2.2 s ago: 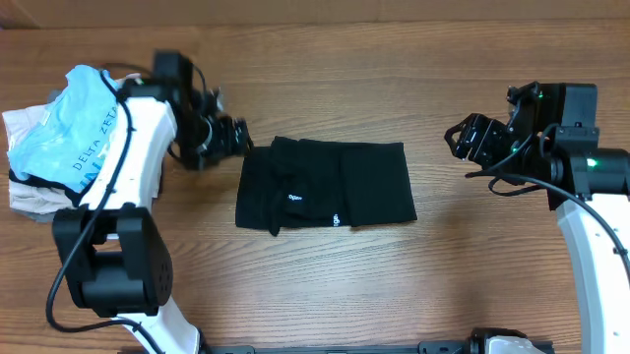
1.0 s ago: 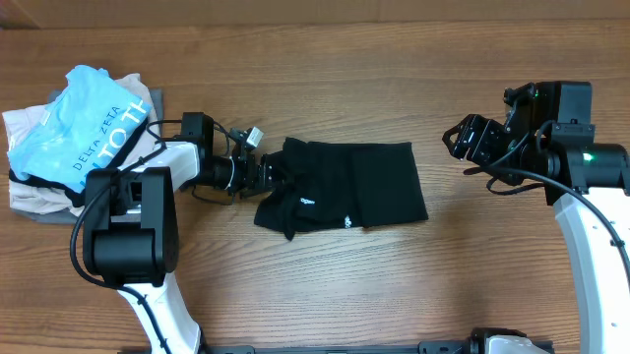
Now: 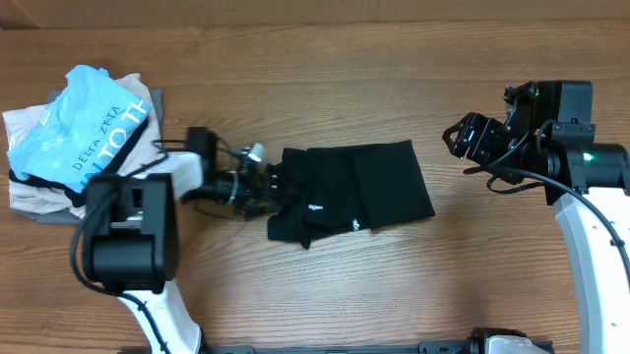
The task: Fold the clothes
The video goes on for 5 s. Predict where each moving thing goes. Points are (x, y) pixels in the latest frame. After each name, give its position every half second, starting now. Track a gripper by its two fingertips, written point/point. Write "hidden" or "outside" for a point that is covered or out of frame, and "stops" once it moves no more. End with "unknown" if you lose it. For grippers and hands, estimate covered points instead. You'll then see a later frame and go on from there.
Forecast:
black garment: (349, 190) (362, 192) (326, 194) (309, 194) (298, 194) (303, 193) (313, 193) (272, 200) (278, 196) (309, 198) (309, 194)
robot's left gripper: (283, 210)/(302, 192) (298, 216)/(302, 213) (260, 215)/(260, 215) (204, 214)/(228, 202) (211, 219)/(238, 202) (228, 210)/(251, 194) (255, 210)/(256, 209) (211, 213)/(212, 213) (239, 173)/(239, 173) (330, 186)/(347, 188) (295, 167)/(326, 165)
robot's right gripper: (444, 139)/(477, 154) (444, 139)/(477, 155) (444, 140)/(477, 156) (444, 140)/(477, 155) (444, 140)/(477, 156) (444, 140)/(477, 156) (444, 140)/(477, 157) (444, 141)/(477, 157) (444, 141)/(477, 157) (443, 141)/(477, 157) (405, 170)/(438, 181)

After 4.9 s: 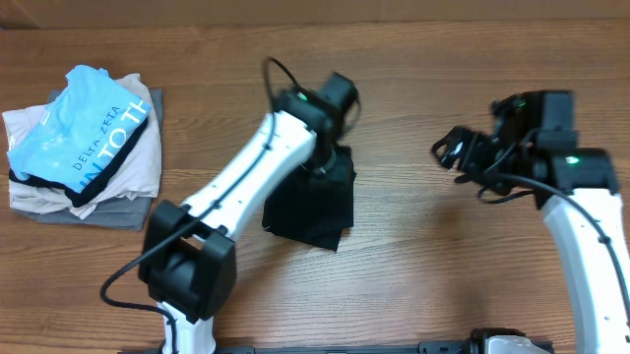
black garment: (309, 195) (309, 193) (309, 193) (309, 193) (312, 195) (320, 200) (320, 200) (320, 200) (330, 202) stops
robot's left gripper: (312, 181)/(338, 181) (243, 163)/(277, 156) (250, 192)/(283, 185) (261, 222)/(290, 214) (261, 220)/(290, 212) (260, 218)/(288, 211) (267, 182)/(300, 175) (263, 179)/(300, 172) (266, 173)/(303, 166) (288, 207)/(302, 206) (279, 211)/(306, 207)
robot's right gripper: (428, 155)/(463, 170) (342, 227)/(368, 231) (340, 229)/(344, 230) (333, 217)/(352, 224) (356, 242)/(356, 242) (368, 236)/(378, 240) (358, 166)/(374, 170) (356, 180)/(357, 180) (381, 188)/(381, 188) (397, 196)/(406, 201) (338, 204)/(340, 205)

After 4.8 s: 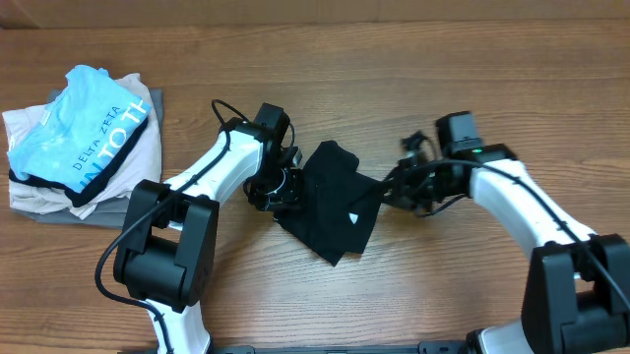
black garment: (331, 203) (330, 204) (329, 206) (327, 207) (327, 209) (328, 210) (327, 212) (326, 212) (327, 212) (320, 188) (320, 188)
robot's left gripper: (284, 210)/(304, 208) (264, 204)/(293, 197) (279, 219)/(297, 217) (249, 217)/(263, 213) (261, 171)/(286, 166) (314, 178)/(323, 178) (290, 202)/(306, 199) (300, 214)/(300, 214) (300, 226)/(300, 226) (286, 151)/(292, 149) (262, 172)/(287, 162)
robot's right gripper: (370, 198)/(372, 199) (329, 224)/(332, 225) (339, 231)/(340, 232) (338, 231)/(339, 232) (339, 223)/(340, 223) (347, 194)/(348, 194) (348, 207)/(348, 207) (344, 197)/(345, 197) (344, 196)/(345, 196) (343, 193)/(346, 194) (333, 176)/(337, 177)

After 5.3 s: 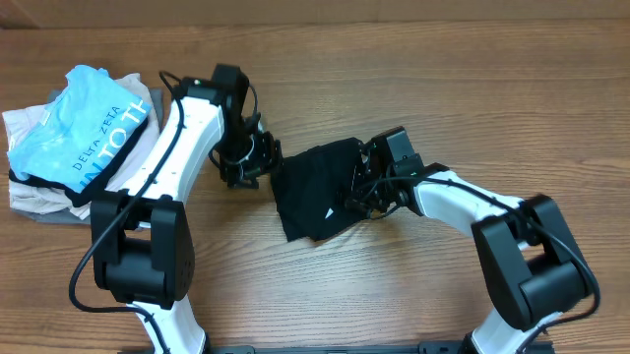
black garment: (320, 188) (320, 188) (320, 188) (321, 186) (295, 174) (206, 91) (99, 108) (86, 123) (81, 128) stops
robot's left gripper: (259, 186)/(286, 176) (271, 214)/(298, 194) (292, 215)/(307, 199) (304, 202)/(305, 202) (279, 183)/(281, 182) (185, 91)/(187, 91) (86, 116)/(87, 115) (46, 168)/(69, 135) (42, 148)/(70, 112) (144, 167)/(209, 177) (124, 175)/(194, 176)
robot's right gripper: (336, 196)/(338, 196) (336, 196)/(337, 196) (336, 196)/(337, 196) (336, 196)/(337, 196) (352, 175)/(352, 175) (359, 173)/(359, 173) (360, 178)/(360, 178) (361, 185)/(362, 185) (361, 179)/(363, 179) (384, 139)/(426, 126) (387, 141)/(431, 127)

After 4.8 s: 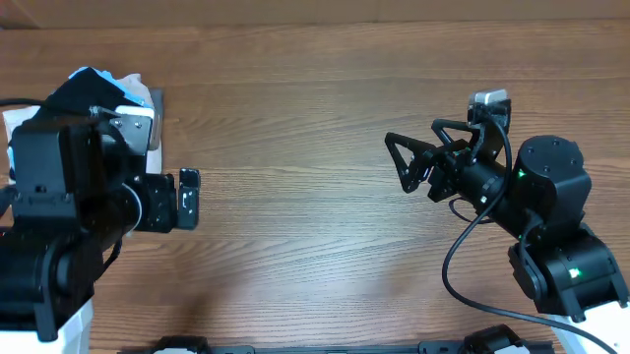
robot's left gripper: (125, 176)/(195, 179) (128, 170)/(196, 171) (135, 165)/(200, 165) (141, 162)/(204, 162) (141, 162)/(204, 162) (141, 162)/(204, 162) (141, 161)/(204, 162) (118, 90)/(190, 93) (152, 178)/(215, 184) (172, 201)/(228, 210) (189, 204)/(241, 215)
robot's right gripper: (388, 141)/(433, 126) (391, 138)/(435, 127) (462, 170)/(527, 158) (447, 206)/(502, 198) (435, 213)/(486, 205) stops

